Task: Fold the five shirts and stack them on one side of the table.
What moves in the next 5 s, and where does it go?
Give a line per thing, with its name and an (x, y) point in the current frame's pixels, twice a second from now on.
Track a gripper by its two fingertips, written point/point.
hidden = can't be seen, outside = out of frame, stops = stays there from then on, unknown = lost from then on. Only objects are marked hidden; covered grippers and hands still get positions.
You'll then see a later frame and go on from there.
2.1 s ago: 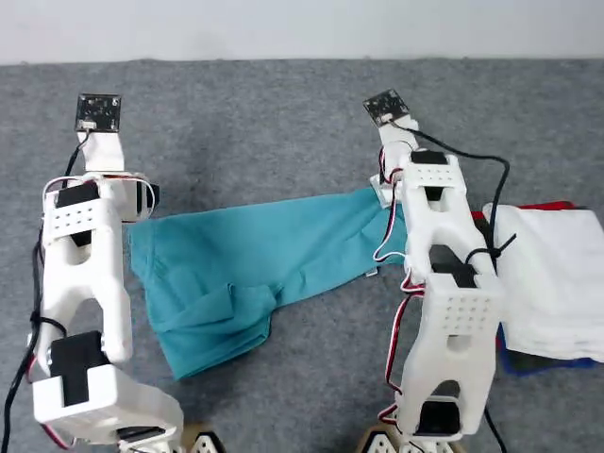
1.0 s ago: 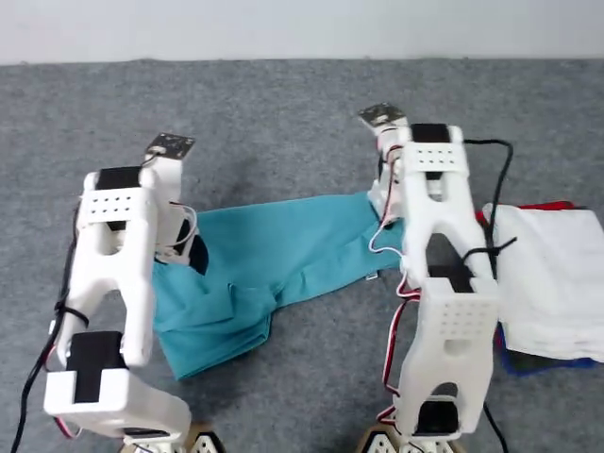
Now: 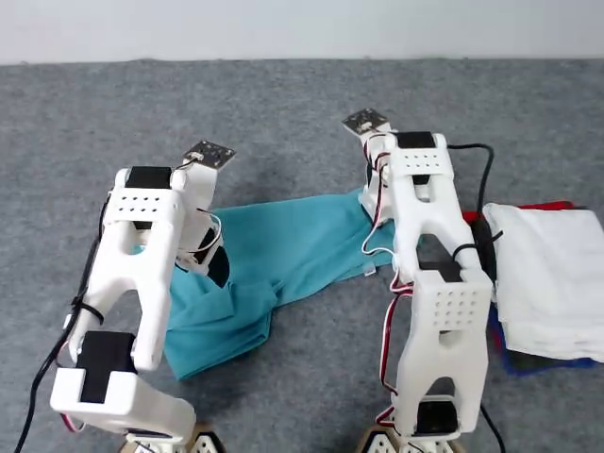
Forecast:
teal printed shirt: (254, 266) (256, 265) (258, 263) (259, 262) (258, 261) (257, 249) (256, 198) (254, 170) (246, 192) (243, 235) (262, 319)
left gripper: (203, 276)/(223, 287) (216, 281)/(236, 294) (230, 287)/(250, 302) (230, 291)/(243, 300) (217, 267)/(223, 271) (189, 193)/(196, 196) (162, 82)/(169, 85) (145, 45)/(152, 47) (114, 68)/(123, 71) (71, 97)/(82, 101) (50, 130)/(60, 133)
right gripper: (376, 226)/(387, 220) (378, 208)/(387, 204) (380, 191)/(388, 188) (381, 184)/(388, 181) (381, 183)/(388, 181) (380, 169)/(387, 166) (374, 109)/(381, 106) (372, 100)/(378, 97) (366, 174)/(373, 170) (360, 215)/(368, 210) (358, 281)/(364, 277)

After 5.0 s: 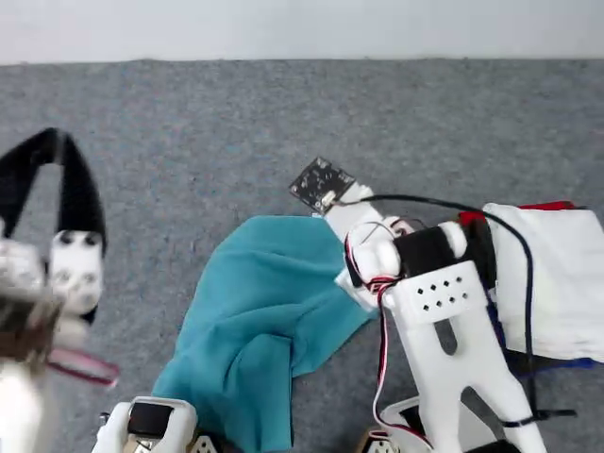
teal printed shirt: (262, 319) (265, 321) (267, 322) (268, 323) (263, 323) (244, 327) (226, 331) (220, 333) (221, 333) (231, 324) (264, 285)
left gripper: (50, 130)/(60, 133) (120, 185)/(130, 188) (144, 199)/(153, 203) (133, 210)/(142, 214) (112, 221)/(120, 225) (65, 235)/(71, 238) (19, 248)/(22, 251) (0, 253)/(3, 256) stops
right gripper: (358, 281)/(364, 277) (365, 293)/(372, 288) (368, 301)/(375, 297) (371, 306)/(378, 301) (349, 294)/(356, 288) (291, 298)/(297, 292) (232, 303)/(239, 296) (230, 333)/(237, 323) (246, 359)/(253, 350) (273, 320)/(278, 314) (314, 236)/(320, 230)

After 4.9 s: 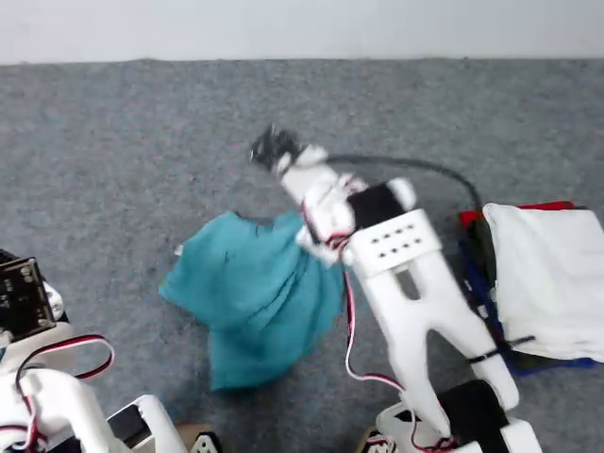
teal printed shirt: (259, 288) (285, 272) (293, 296) (294, 297) (294, 297) (294, 297) (294, 288) (331, 261) (348, 248) (357, 240) (363, 236)
left gripper: (0, 248)/(3, 251) (0, 248)/(3, 251) (0, 248)/(3, 251) (0, 248)/(3, 251) (0, 248)/(3, 251) (0, 248)/(4, 251) (37, 223)/(45, 224) (195, 236)/(203, 240) (248, 237)/(255, 242) (268, 233)/(275, 237) (283, 233)/(290, 238)
right gripper: (312, 239)/(319, 233) (318, 226)/(325, 219) (290, 344)/(297, 336) (354, 285)/(367, 275) (367, 308)/(381, 298) (371, 321)/(379, 315) (379, 244)/(386, 238) (441, 189)/(451, 186) (467, 169)/(477, 165) (481, 154)/(490, 151) (488, 148)/(497, 145)

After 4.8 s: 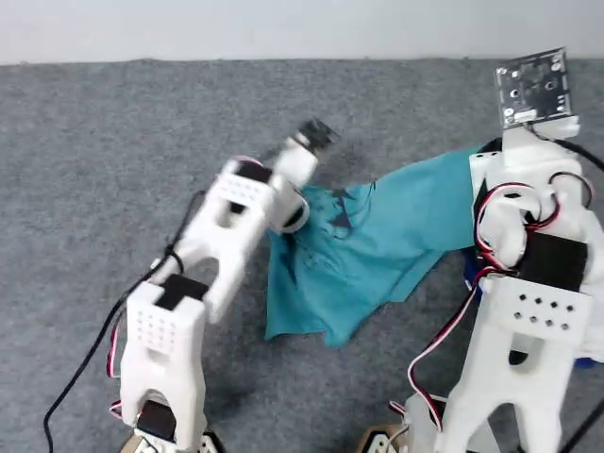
teal printed shirt: (363, 235) (363, 237) (375, 244) stops
left gripper: (280, 230)/(287, 234) (288, 238)/(295, 243) (313, 291)/(319, 300) (334, 338)/(340, 358) (332, 348)/(338, 373) (338, 348)/(344, 373) (344, 345)/(351, 369) (340, 333)/(344, 355) (347, 333)/(353, 353) (352, 334)/(358, 346) (320, 269)/(326, 275)
right gripper: (489, 145)/(498, 142) (487, 153)/(496, 149) (527, 165)/(537, 161) (538, 176)/(548, 173) (535, 181)/(544, 178) (528, 186)/(537, 183) (524, 192)/(534, 188) (542, 197)/(551, 193) stops

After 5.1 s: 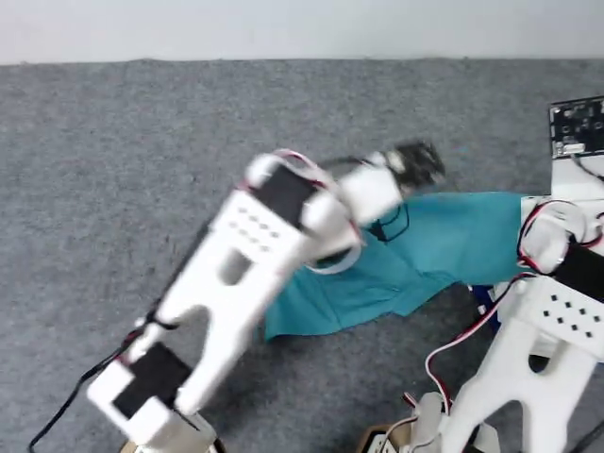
teal printed shirt: (376, 248) (342, 229) (317, 224) (293, 218) (300, 228) (316, 241) (312, 238) (312, 236) (313, 251) (313, 272) (311, 282)
left gripper: (311, 253)/(318, 259) (213, 140)/(220, 145) (120, 129)/(134, 139) (26, 119)/(47, 132) (50, 120)/(68, 131) (102, 123)/(116, 131) (159, 121)/(168, 126) (184, 129)/(191, 133) (182, 160)/(189, 164) (171, 209)/(177, 213) (159, 231)/(165, 236)
right gripper: (542, 199)/(551, 195) (457, 160)/(466, 156) (518, 135)/(529, 132) (579, 111)/(591, 108) (561, 102)/(576, 101) (522, 97)/(542, 98) (456, 98)/(468, 96) (431, 94)/(438, 91) (431, 125)/(438, 121) (431, 170)/(439, 166) (425, 261)/(432, 258)

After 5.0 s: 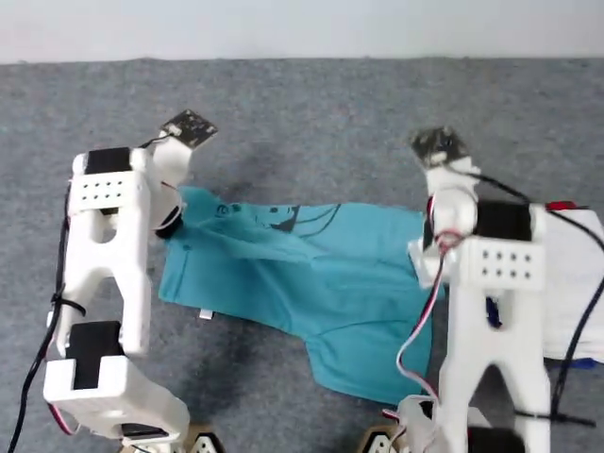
left gripper: (159, 231)/(165, 236) (153, 252)/(160, 257) (148, 264)/(157, 269) (146, 262)/(158, 268) (144, 260)/(158, 266) (141, 242)/(159, 243) (154, 232)/(172, 229) (176, 241)/(190, 240) (170, 226)/(179, 227) (169, 206)/(177, 208) (170, 205)/(179, 208)
right gripper: (425, 261)/(432, 258) (421, 294)/(428, 290) (418, 316)/(426, 311) (417, 319)/(426, 313) (416, 322)/(426, 316) (419, 306)/(430, 299) (419, 278)/(434, 269) (414, 258)/(429, 250) (414, 255)/(424, 249) (444, 262)/(451, 258) (453, 265)/(461, 261)

